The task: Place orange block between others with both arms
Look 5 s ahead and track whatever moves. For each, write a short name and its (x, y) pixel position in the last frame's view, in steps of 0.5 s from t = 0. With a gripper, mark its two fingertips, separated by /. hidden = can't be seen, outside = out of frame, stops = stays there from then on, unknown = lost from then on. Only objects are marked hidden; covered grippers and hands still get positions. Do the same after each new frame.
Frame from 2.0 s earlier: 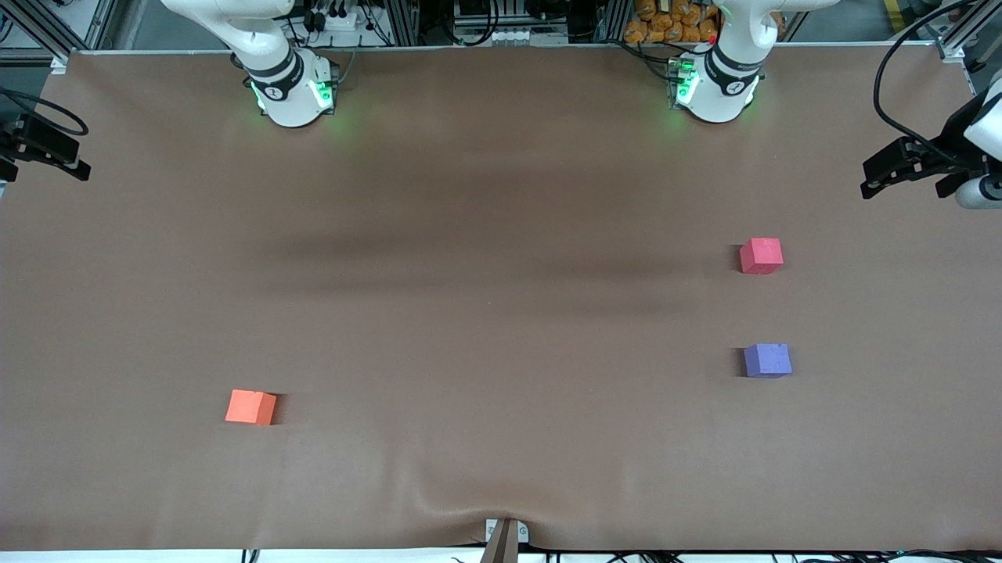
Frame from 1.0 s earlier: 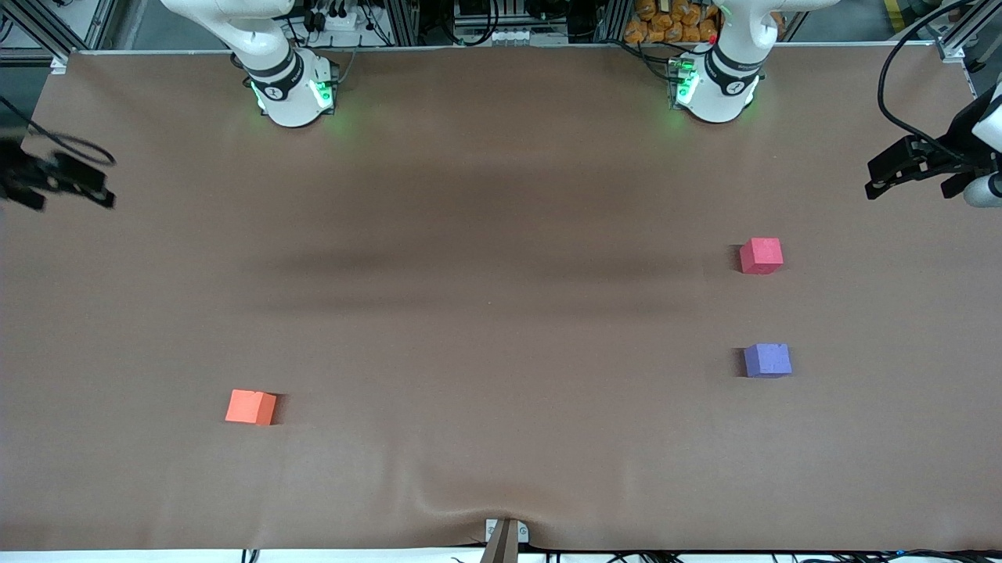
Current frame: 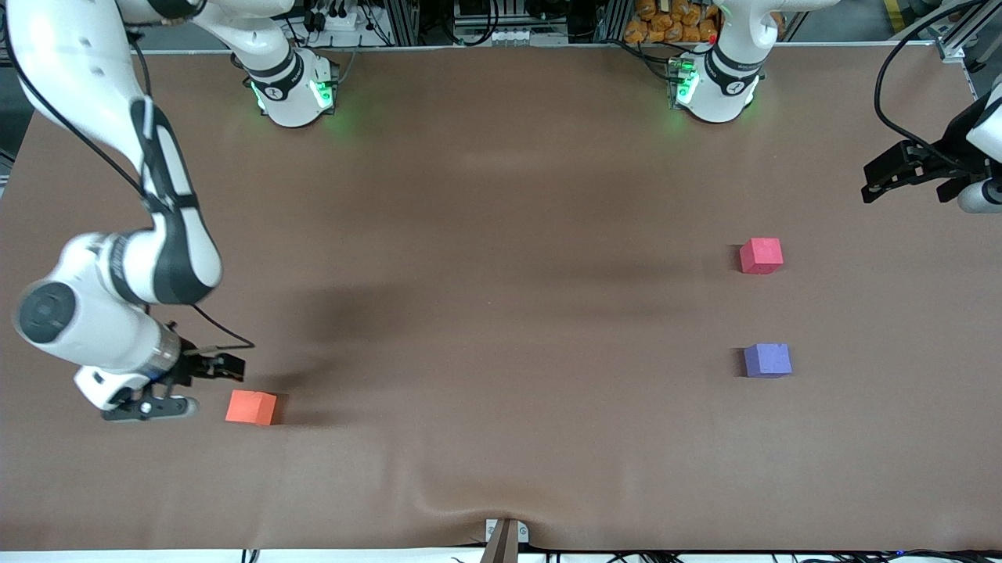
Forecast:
orange block: (250, 407) (250, 407) (250, 407) (247, 409) (274, 397) (364, 360) (490, 308) (526, 296) stops
robot's left gripper: (867, 198)/(936, 196) (869, 198)/(938, 196) (867, 200)/(935, 198) (870, 200)/(939, 197) (868, 202)/(936, 199) (870, 202)/(938, 199) (872, 203)/(939, 199) (852, 227)/(915, 224) (739, 293)/(793, 299) (644, 323)/(693, 333) (590, 324)/(638, 330)
robot's right gripper: (190, 381)/(238, 377) (222, 396)/(265, 394) (226, 402)/(268, 402) (233, 409)/(260, 410) (241, 404)/(271, 403) (369, 357)/(399, 346) (485, 301)/(513, 296) (513, 293)/(539, 292) (506, 302)/(533, 301) (503, 302)/(544, 301) (450, 321)/(495, 324)

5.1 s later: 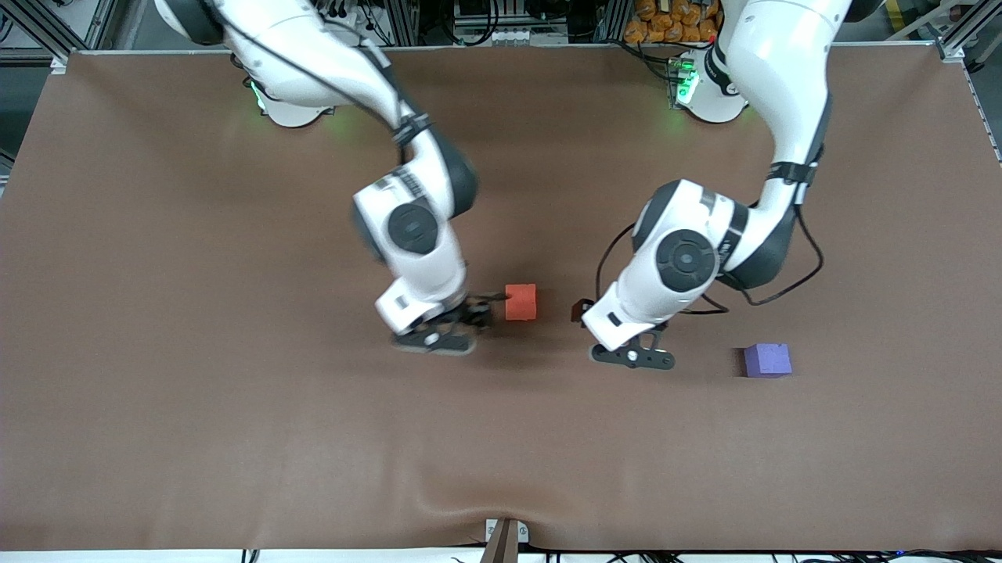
orange block: (521, 302) (521, 302) hidden hidden hidden hidden hidden (772, 303) (772, 306) (766, 309) (764, 310)
robot's left gripper: (585, 323)/(632, 329) (530, 317)/(575, 317) (503, 310)/(546, 309) (502, 307)/(543, 305) (511, 309)/(536, 308) (587, 332)/(615, 329) (733, 318)/(760, 318) (761, 309)/(787, 310) (763, 311)/(788, 313) (758, 313)/(782, 315) (755, 314)/(779, 315)
robot's right gripper: (433, 326)/(479, 330) (304, 366)/(351, 370) (212, 345)/(262, 341) (120, 297)/(175, 295) (52, 216)/(115, 215) (35, 195)/(95, 196) (34, 196)/(96, 195) (23, 219)/(90, 218) (25, 216)/(94, 220) (24, 215)/(92, 221) (10, 216)/(81, 217)

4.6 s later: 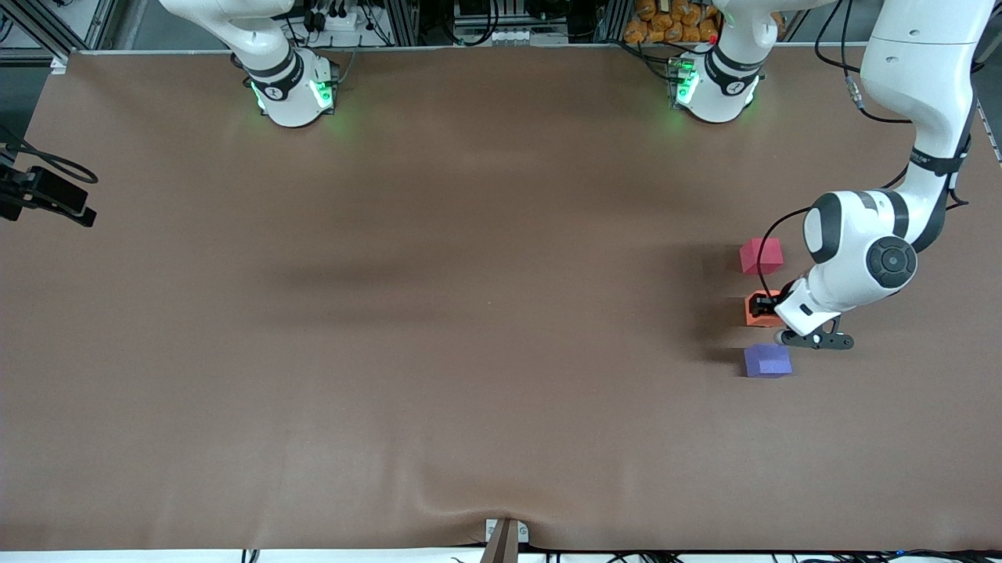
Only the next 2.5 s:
robot's left gripper: (756, 314)/(781, 315) (755, 314)/(779, 316) (749, 315)/(791, 318) (781, 324)/(830, 327) (824, 271)/(884, 274) (856, 232)/(923, 234)
robot's right gripper: (23, 215)/(92, 221) (2, 212)/(73, 213) outside/(61, 197) outside/(65, 198) outside/(71, 198) (2, 199)/(74, 198)

